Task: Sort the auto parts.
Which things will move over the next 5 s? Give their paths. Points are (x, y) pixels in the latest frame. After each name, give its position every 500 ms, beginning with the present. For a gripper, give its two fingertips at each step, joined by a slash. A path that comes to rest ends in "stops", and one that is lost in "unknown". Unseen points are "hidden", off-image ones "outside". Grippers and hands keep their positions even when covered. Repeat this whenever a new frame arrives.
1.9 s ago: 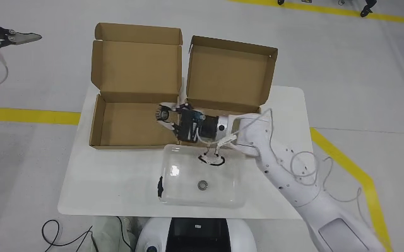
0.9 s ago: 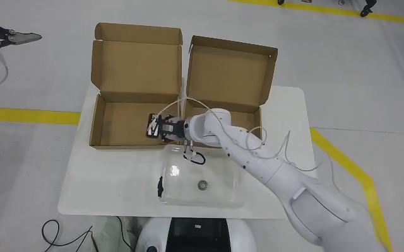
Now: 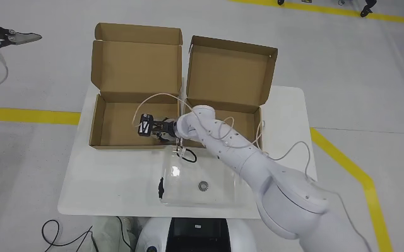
robot's right gripper: (153, 137)/(155, 128) (150, 137)/(154, 121) (137, 130)/(140, 108) (138, 134)/(141, 110) (156, 147)/(161, 118) (168, 163)/(172, 130) (175, 171)/(177, 145) (190, 184)/(192, 158) (200, 190)/(201, 169) (199, 194)/(200, 176) (199, 197)/(200, 177)

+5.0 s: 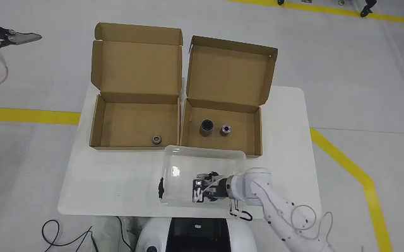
small toothed metal gear: hidden hidden hidden hidden hidden (191, 159) (177, 139) (169, 115) (164, 100) (161, 100) (162, 107)
robot's right gripper: (199, 197)/(200, 177) (202, 190)/(204, 173) (202, 184)/(206, 168) (204, 181)/(206, 172) (202, 174)/(203, 170) (191, 167)/(192, 163) (174, 145)/(176, 139) (168, 121)/(169, 115) (162, 105)/(163, 98) (158, 108)/(159, 101) (160, 113)/(161, 107)

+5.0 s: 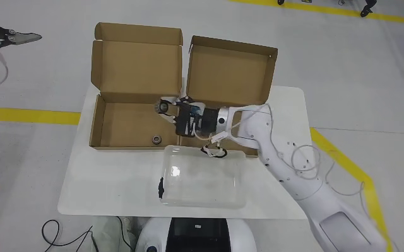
small toothed metal gear: (162, 107) (157, 109) (152, 113) hidden hidden hidden hidden hidden (162, 126) stops
robot's right gripper: (160, 113)/(161, 107) (154, 115)/(155, 109) (151, 119)/(152, 114) (153, 125)/(154, 121) (157, 127)/(158, 123) (153, 131)/(156, 115) (142, 127)/(145, 110) (151, 124)/(157, 102) (178, 141)/(195, 103) (206, 143)/(231, 110) (233, 147)/(268, 122)

